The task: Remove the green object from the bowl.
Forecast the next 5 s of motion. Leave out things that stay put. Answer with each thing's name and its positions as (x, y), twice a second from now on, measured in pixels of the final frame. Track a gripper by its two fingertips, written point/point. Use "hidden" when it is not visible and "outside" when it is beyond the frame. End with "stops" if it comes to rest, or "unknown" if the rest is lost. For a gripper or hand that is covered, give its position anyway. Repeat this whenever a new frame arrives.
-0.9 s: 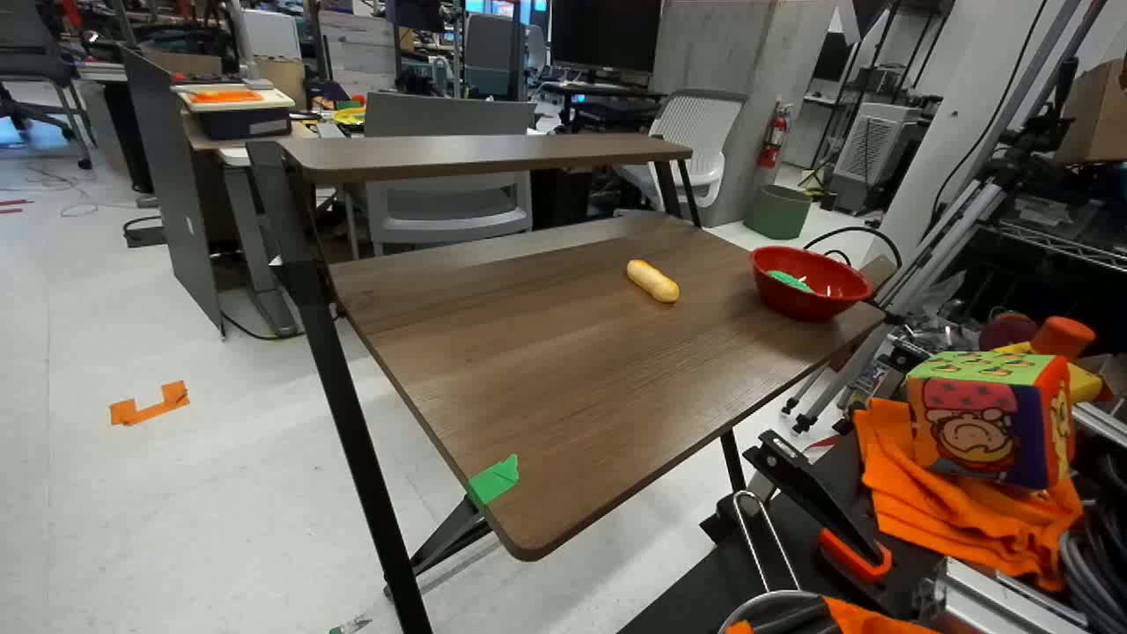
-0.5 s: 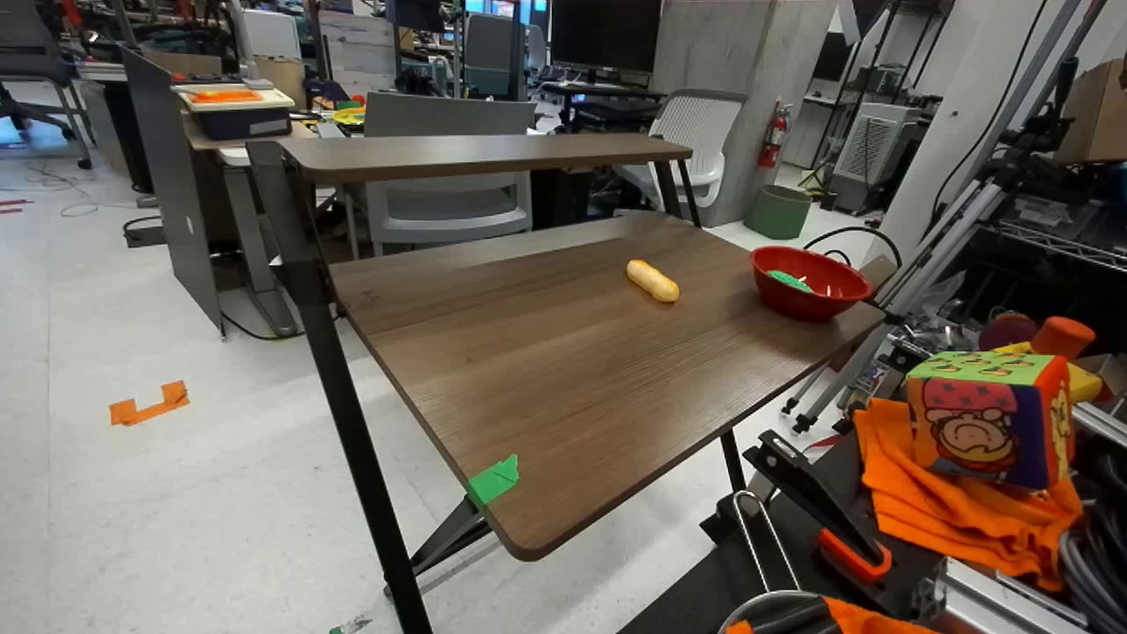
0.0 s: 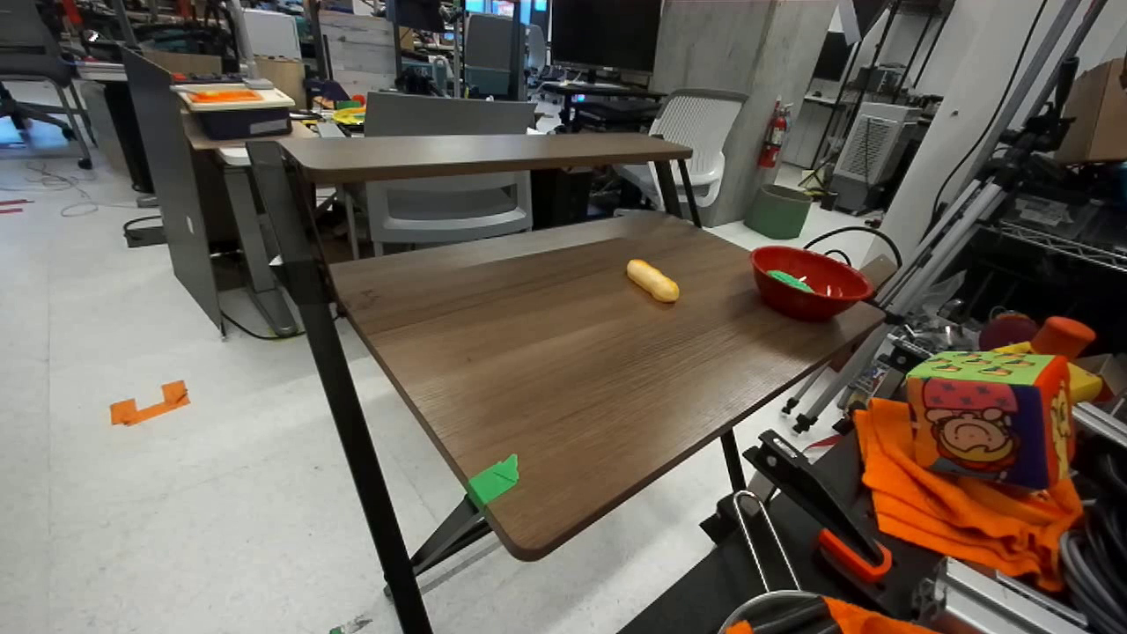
green bumpy toy vegetable: (792, 289) (792, 289) (792, 289) (792, 289) (792, 289) (792, 289) (796, 288) (807, 251) (819, 202) (809, 176) (769, 218)
gripper: outside (937, 146)/(915, 149) (853, 194)/(823, 197) (835, 223)/(806, 227) (820, 255)/(791, 260) (815, 277)/(787, 282) (807, 287)/(789, 291) (801, 285)/(788, 288) (821, 215)/(810, 218) (819, 166)/(811, 167) (771, 213)/(766, 221)

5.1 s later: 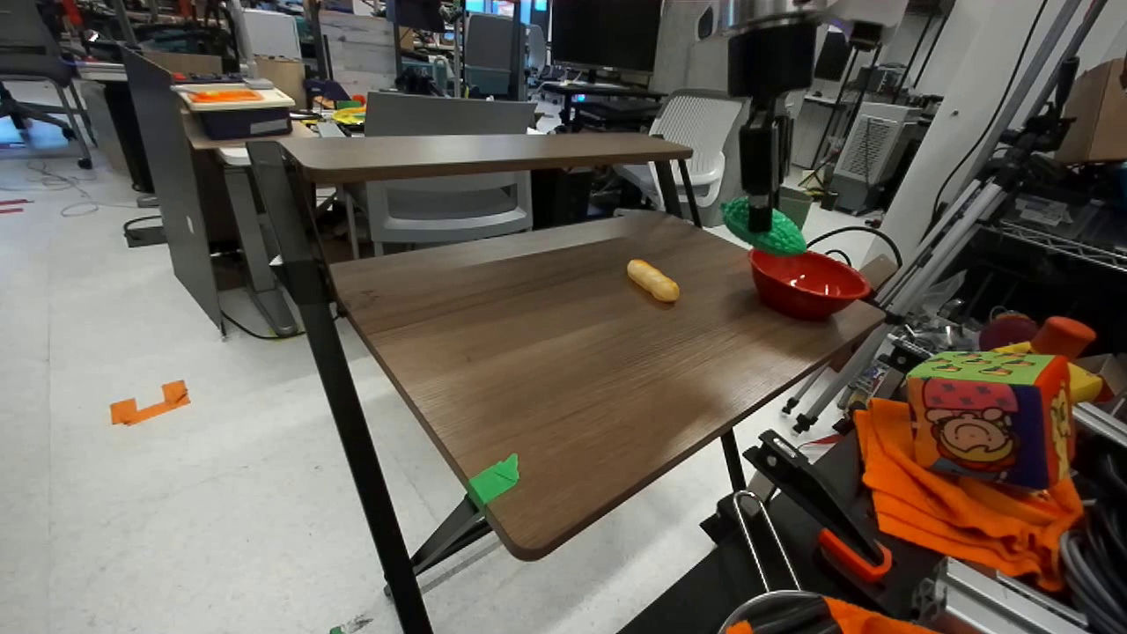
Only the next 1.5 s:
green bumpy toy vegetable: (763, 225) (739, 295) (726, 313) (727, 317)
gripper: (767, 223)/(761, 232) (744, 289)/(735, 303) (730, 306)/(719, 321) (741, 303)/(727, 328)

